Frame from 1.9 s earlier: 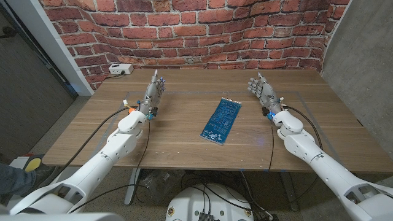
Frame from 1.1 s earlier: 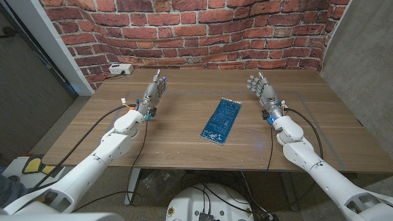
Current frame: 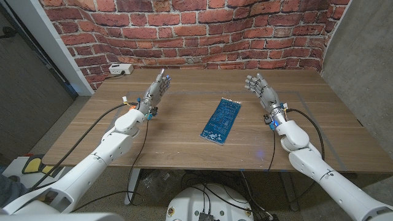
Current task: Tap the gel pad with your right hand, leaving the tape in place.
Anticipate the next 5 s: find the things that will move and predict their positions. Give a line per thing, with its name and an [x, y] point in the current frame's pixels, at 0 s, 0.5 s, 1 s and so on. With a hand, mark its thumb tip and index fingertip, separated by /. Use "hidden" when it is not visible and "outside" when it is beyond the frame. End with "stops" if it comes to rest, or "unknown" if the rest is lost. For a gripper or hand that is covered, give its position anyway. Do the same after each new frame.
right robot hand: [258, 74]/[247, 77] [256, 76]/[246, 77] [252, 77]/[243, 78] [247, 79]/[241, 79] [242, 81]/[237, 81] [237, 84]/[233, 82] [233, 91]/[231, 84] [229, 96]/[228, 86] [225, 99]/[225, 89] [222, 101]/[222, 91] [219, 105]/[220, 95]

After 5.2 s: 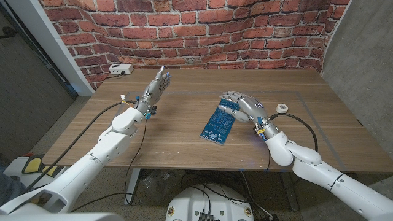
right robot hand: [219, 107]/[220, 96] [218, 112]/[220, 101] [217, 115]/[219, 104] [217, 119]/[218, 108] [217, 123]/[217, 112] [217, 125]/[218, 115] [217, 127]/[218, 118] stops

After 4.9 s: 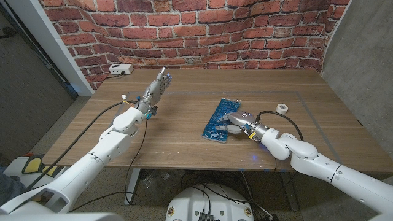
right robot hand: [216, 128]/[218, 120] [216, 127]/[218, 120] [216, 127]/[218, 120] [216, 127]/[218, 120] [216, 127]/[218, 120] [216, 126]/[218, 120] [215, 123]/[218, 117] [215, 118]/[217, 112] [216, 112]/[219, 105] [219, 106]/[221, 99] [223, 99]/[224, 94]

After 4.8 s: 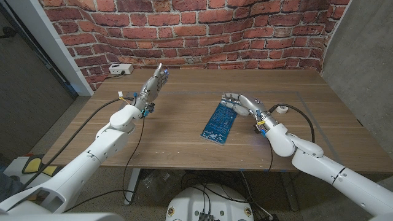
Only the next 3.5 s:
right robot hand: [221, 102]/[222, 96] [226, 95]/[227, 91] [231, 88]/[231, 85] [237, 83]/[236, 81] [243, 78]/[239, 79] [247, 76]/[242, 78] [251, 75]/[244, 78] [254, 74]/[246, 77]

